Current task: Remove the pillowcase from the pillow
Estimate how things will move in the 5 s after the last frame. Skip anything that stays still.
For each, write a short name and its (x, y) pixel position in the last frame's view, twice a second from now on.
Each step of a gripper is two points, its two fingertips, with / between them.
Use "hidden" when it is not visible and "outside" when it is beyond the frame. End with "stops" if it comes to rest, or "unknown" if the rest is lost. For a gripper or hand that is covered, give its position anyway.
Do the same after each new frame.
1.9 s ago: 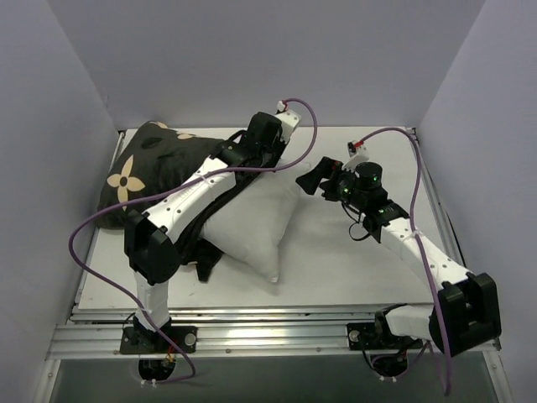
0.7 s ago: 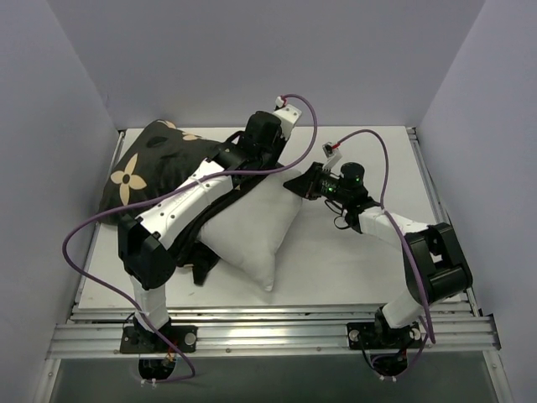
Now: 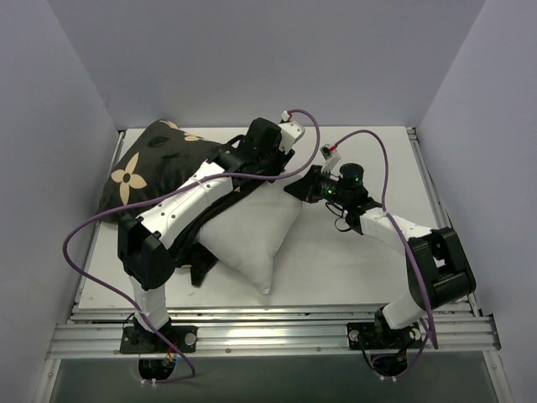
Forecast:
white pillow: (206, 198) (209, 201) (218, 206) (239, 216) (251, 222) (254, 222) (263, 209) (267, 200) (266, 198) (263, 194) (263, 192)
black pillowcase with tan flowers: (174, 185) (173, 187) (179, 191) (198, 198) (208, 200) (208, 200) (212, 189) (215, 182) stops
robot's left gripper: (266, 161)/(278, 171) (266, 166)/(266, 166) (233, 147)/(233, 147) (228, 146)/(229, 147) (235, 138)/(264, 147) (200, 208)/(230, 209) (211, 206)/(239, 205) (201, 185)/(230, 183) (183, 215)/(212, 212) (206, 222)/(232, 218) (234, 222)/(244, 221)
robot's right gripper: (284, 188)/(285, 188) (285, 189)/(286, 189) (304, 193)/(304, 193) (330, 201)/(331, 201) (330, 212)/(348, 215) (333, 195)/(361, 195) (279, 235)/(305, 220) (260, 250)/(284, 228) (272, 246)/(291, 227) (279, 227)/(279, 227) (277, 224)/(277, 224)

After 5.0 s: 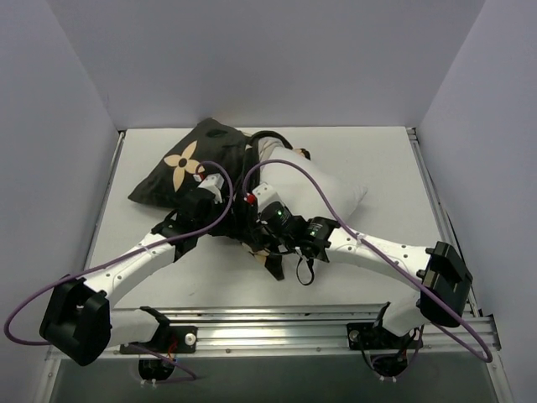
white pillow: (262, 191) (279, 193) (283, 204) (285, 229) (285, 229) (284, 235) (282, 239) (279, 240) (279, 239) (282, 236) (282, 234)
black pillowcase with tan flowers: (211, 179) (221, 190) (231, 193) (231, 193) (229, 195) (222, 198) (218, 199) (216, 200) stops
robot's left gripper: (231, 222)/(246, 221) (208, 200)/(209, 200) (208, 203)/(209, 203) (201, 201)/(224, 197) (254, 174)/(277, 179) (240, 206)/(262, 207) (239, 210)/(260, 208) (237, 210)/(258, 208) (227, 195)/(253, 195) (242, 161)/(269, 171) (252, 171)/(253, 172)
robot's right gripper: (276, 225)/(277, 224) (313, 202)/(314, 201) (327, 217)/(327, 217) (302, 225)/(322, 214) (323, 182)/(348, 186) (302, 197)/(321, 199) (291, 202)/(309, 200) (284, 210)/(299, 207) (289, 200)/(289, 200) (285, 192)/(286, 192) (283, 194)/(283, 193)

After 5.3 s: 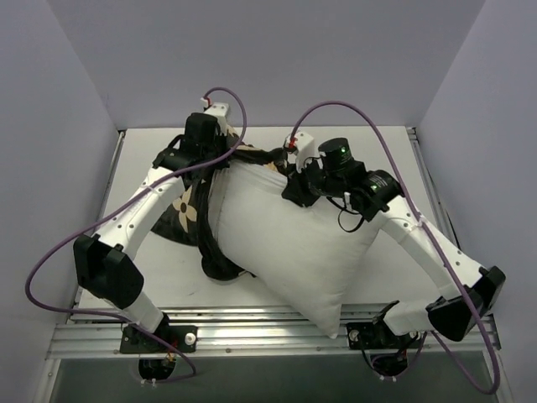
white pillow: (280, 233) (288, 237) (293, 238) (292, 233) (292, 233) (294, 229) (297, 223) (300, 222) (303, 228) (303, 233) (303, 235)
black pillowcase with tan flowers: (212, 200) (216, 200) (220, 199) (223, 198) (225, 195) (227, 191) (231, 189) (233, 191) (233, 191) (228, 195) (229, 198)
robot's left gripper: (225, 156)/(225, 156) (215, 151)/(216, 151) (211, 144)/(239, 146) (189, 174)/(218, 176) (156, 218)/(186, 213) (151, 219)/(181, 212) (173, 219)/(201, 215) (212, 219)/(236, 218) (221, 208)/(221, 208) (190, 185)/(190, 185) (193, 179)/(193, 179)
robot's right gripper: (286, 194)/(286, 194) (308, 200)/(309, 199) (310, 209)/(310, 209) (308, 186)/(338, 184) (247, 246)/(269, 220) (257, 252)/(275, 228) (271, 225)/(271, 225) (273, 222)/(274, 222) (283, 220)/(284, 220) (313, 220)/(314, 220) (310, 224)/(311, 224)

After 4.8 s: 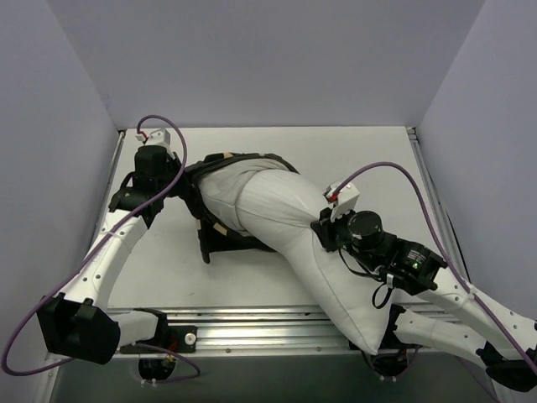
white pillow: (302, 236) (304, 235) (304, 235) (302, 235) (302, 235) (300, 235) (316, 233) (338, 229) (353, 208) (339, 201) (354, 190)
black pillowcase with tan flowers: (225, 198) (232, 198) (229, 203) (227, 202) (225, 202) (222, 202) (200, 191) (169, 178) (165, 173) (177, 191) (181, 201)
robot's left gripper: (189, 179)/(189, 179) (221, 195)/(222, 195) (177, 202)/(205, 194) (179, 212)/(196, 195) (185, 195)/(191, 188) (176, 189)/(176, 189) (153, 153)/(153, 153) (95, 78)/(95, 78) (137, 63)/(137, 63) (212, 196)/(213, 196) (189, 220)/(214, 217)
robot's right gripper: (315, 223)/(315, 223) (303, 224)/(303, 224) (300, 225)/(300, 225) (297, 226)/(298, 226) (297, 226)/(297, 226) (300, 225)/(300, 225) (332, 213)/(332, 213) (361, 204)/(362, 204) (361, 167)/(362, 167) (336, 167)/(337, 167) (343, 175)/(343, 175)

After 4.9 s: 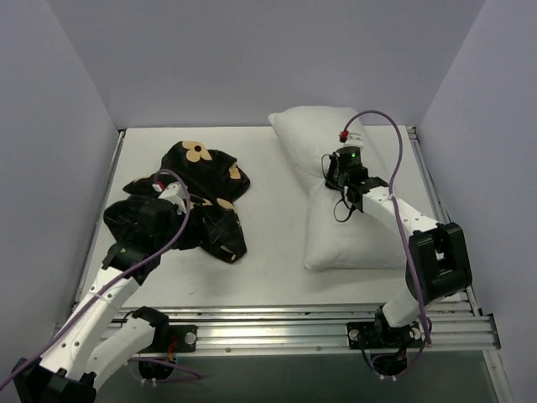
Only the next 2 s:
white pillow: (347, 191) (376, 190) stops
robot's left gripper: (197, 235)/(220, 232) (170, 218)/(198, 213) (115, 196)/(152, 191) (12, 232)/(60, 217) (12, 244)/(58, 227)
robot's right gripper: (329, 177)/(329, 177) (348, 168)/(367, 175) (403, 127)/(439, 141) (471, 171)/(518, 187) (471, 186)/(519, 203)

